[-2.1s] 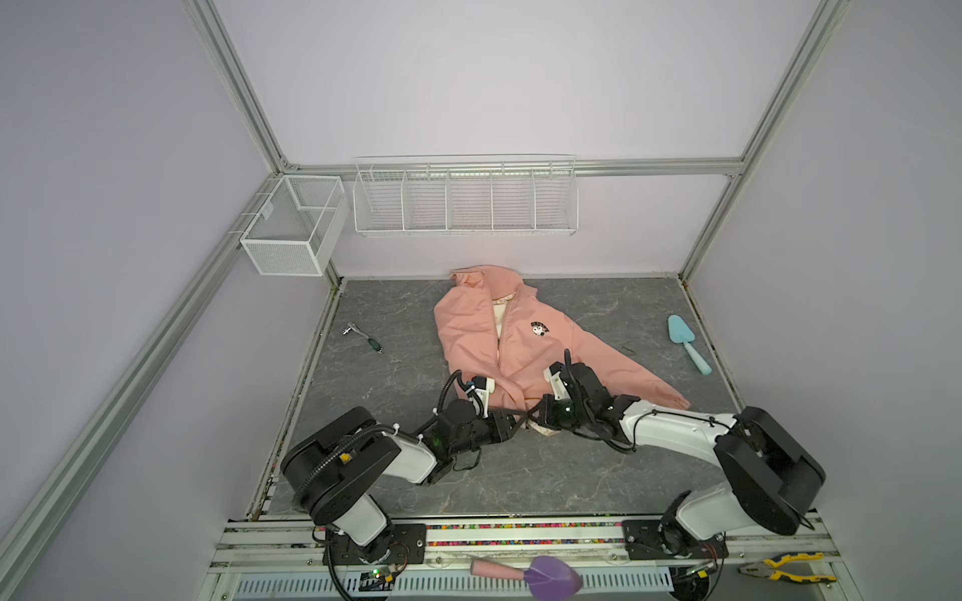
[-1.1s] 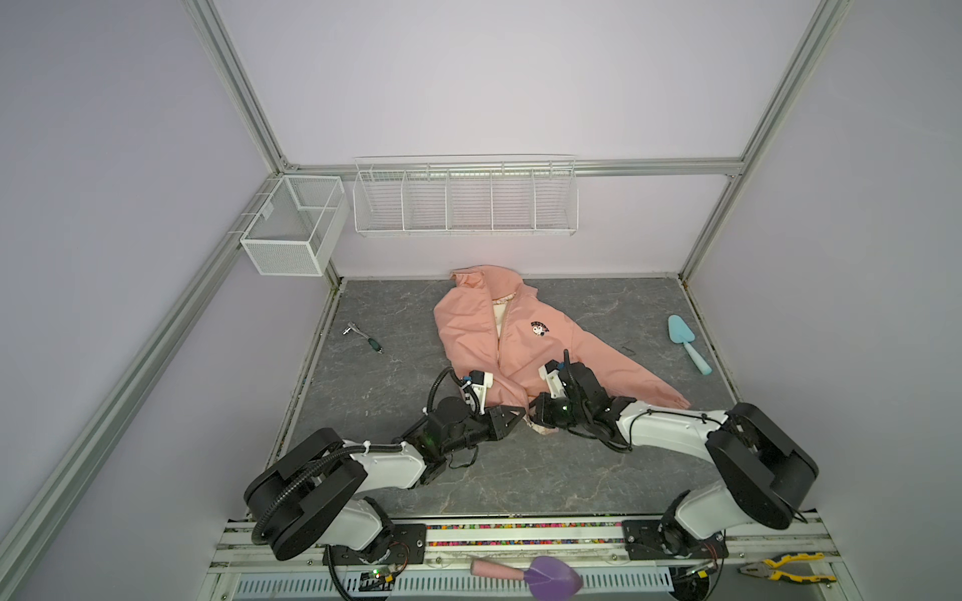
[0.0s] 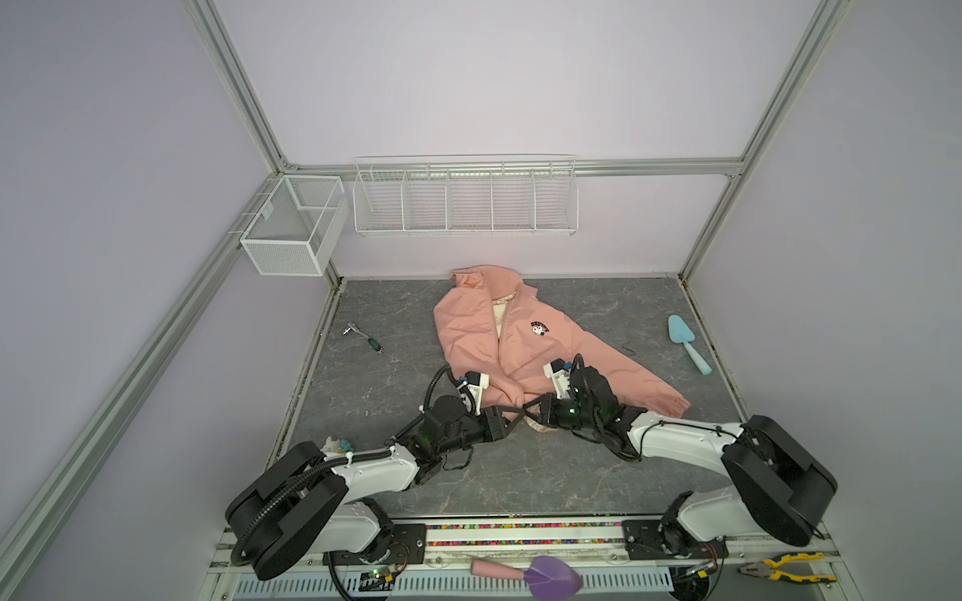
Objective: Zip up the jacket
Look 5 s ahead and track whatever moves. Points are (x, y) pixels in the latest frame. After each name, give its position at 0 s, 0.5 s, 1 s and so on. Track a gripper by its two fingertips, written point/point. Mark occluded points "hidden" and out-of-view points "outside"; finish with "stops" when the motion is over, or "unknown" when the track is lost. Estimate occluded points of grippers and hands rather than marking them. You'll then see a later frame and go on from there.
robot's left gripper: (514, 415)/(523, 413) (511, 417)/(519, 415) (512, 416)/(518, 415) (514, 419)/(520, 417) (518, 418)/(519, 417) (531, 410)/(532, 410) (538, 407)/(538, 407) (537, 406)/(538, 406) (528, 403)/(529, 403) (498, 419)/(499, 419) (484, 425)/(486, 424)
robot's right gripper: (521, 409)/(522, 409) (522, 408)/(522, 408) (523, 408)/(523, 409) (523, 407)/(524, 407) (525, 409)/(525, 409) (529, 412)/(529, 413) (530, 409)/(530, 410) (536, 406)/(536, 406) (541, 406)/(541, 406) stops

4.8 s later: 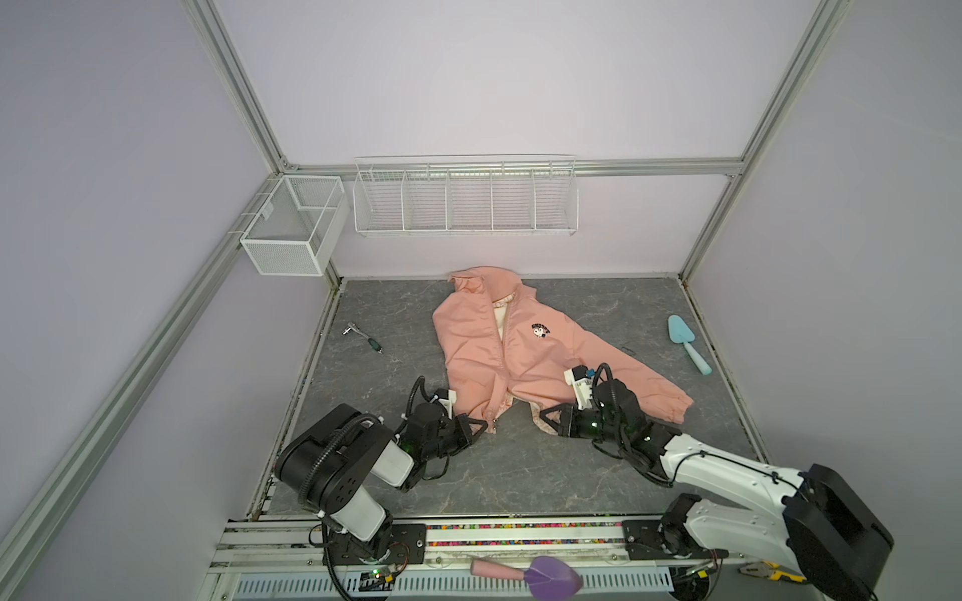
robot's left gripper: (485, 426)/(486, 425) (484, 426)/(491, 421) (491, 429)/(496, 426) (494, 432)/(497, 430) (500, 435)/(504, 434) (505, 437)/(509, 436) (507, 435)/(512, 435) (515, 436)/(520, 436) stops
robot's right gripper: (540, 414)/(541, 414) (540, 414)/(541, 414) (540, 415)/(540, 415) (538, 413)/(538, 413) (538, 412)/(538, 413) (538, 412)/(538, 412) (538, 412)/(538, 413) (537, 413)/(538, 413) (538, 412)/(538, 412) (538, 416)/(539, 416) (534, 437)/(534, 437)

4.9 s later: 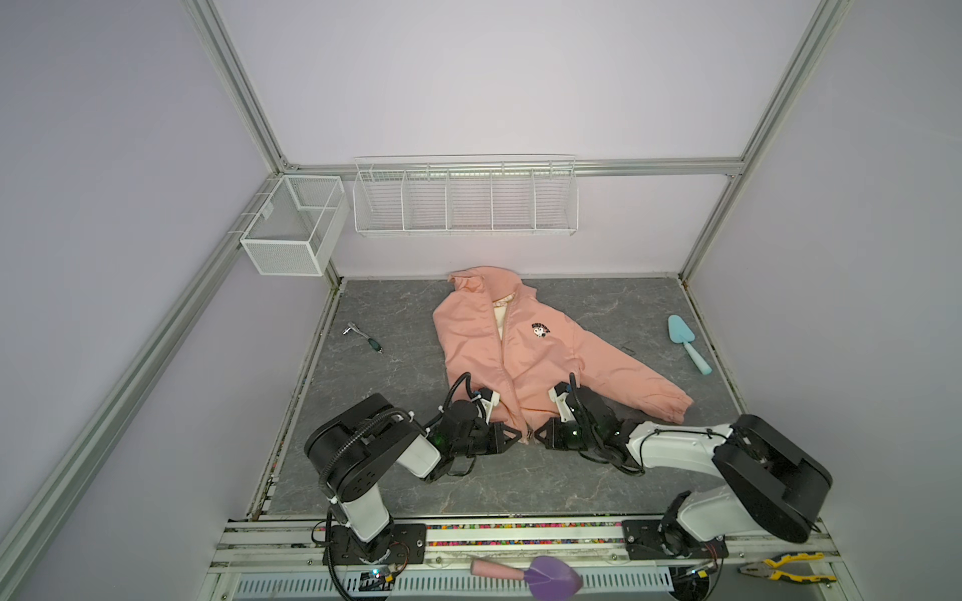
robot's left gripper: (518, 437)/(520, 437) (515, 439)/(523, 438) (515, 439)/(519, 439) (516, 439)/(518, 439) (514, 441)/(516, 440) (512, 411)/(514, 411) (513, 394)/(515, 394) (527, 378)/(529, 378) (529, 372)/(530, 372) stops
robot's right gripper: (535, 435)/(535, 435) (529, 434)/(529, 434) (527, 433)/(527, 433) (527, 433)/(527, 433) (532, 427)/(532, 427) (541, 406)/(542, 406) (543, 388)/(544, 388) (548, 372)/(549, 372) stops

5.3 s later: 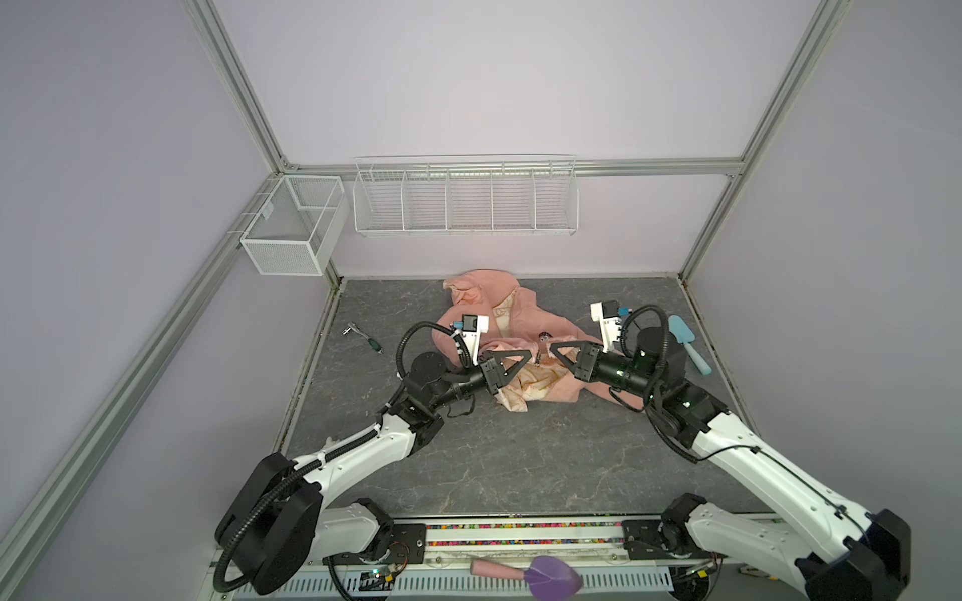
robot's left gripper: (529, 354)/(530, 354) (532, 339)/(532, 340) (531, 335)/(531, 336) stops
robot's right gripper: (551, 346)/(551, 346) (561, 323)/(562, 323) (553, 317)/(553, 317) stops

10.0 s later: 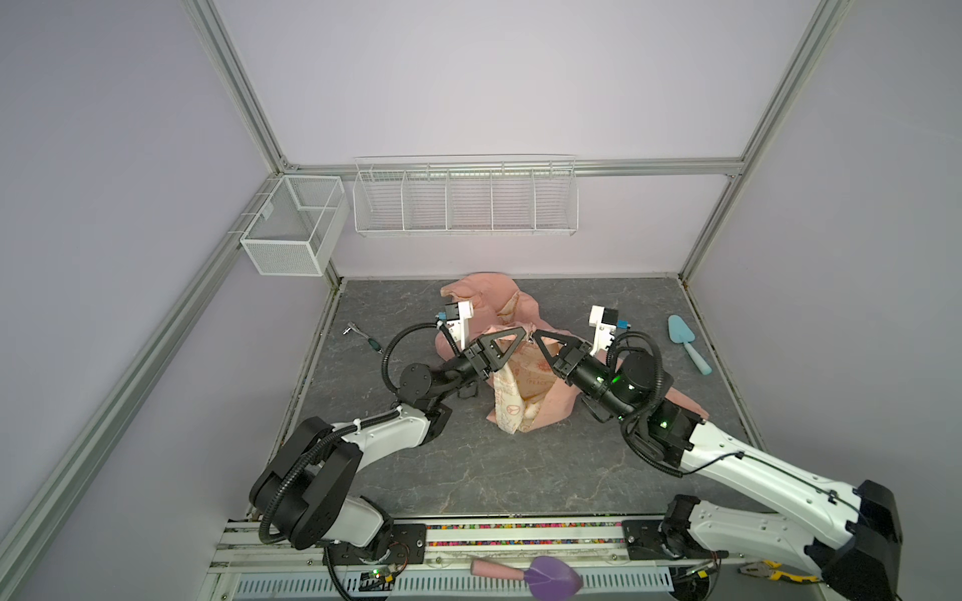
robot's left gripper: (524, 331)/(524, 332) (521, 342)/(521, 342) (514, 341)/(516, 341) (516, 349)/(519, 347) (512, 355)/(516, 351) (512, 348)/(514, 343) (517, 347)/(517, 343) (517, 344)/(517, 343) (514, 340)/(515, 339) (513, 339)/(514, 338) (510, 332)/(511, 331)
robot's right gripper: (534, 333)/(534, 333) (534, 341)/(534, 341) (528, 346)/(528, 347) (527, 347)/(527, 348) (524, 349)/(524, 349) (523, 351)/(524, 351) (521, 352)/(521, 352) (520, 353)/(520, 353) (518, 355)/(519, 355) (515, 353)/(515, 354) (511, 347)/(512, 348)

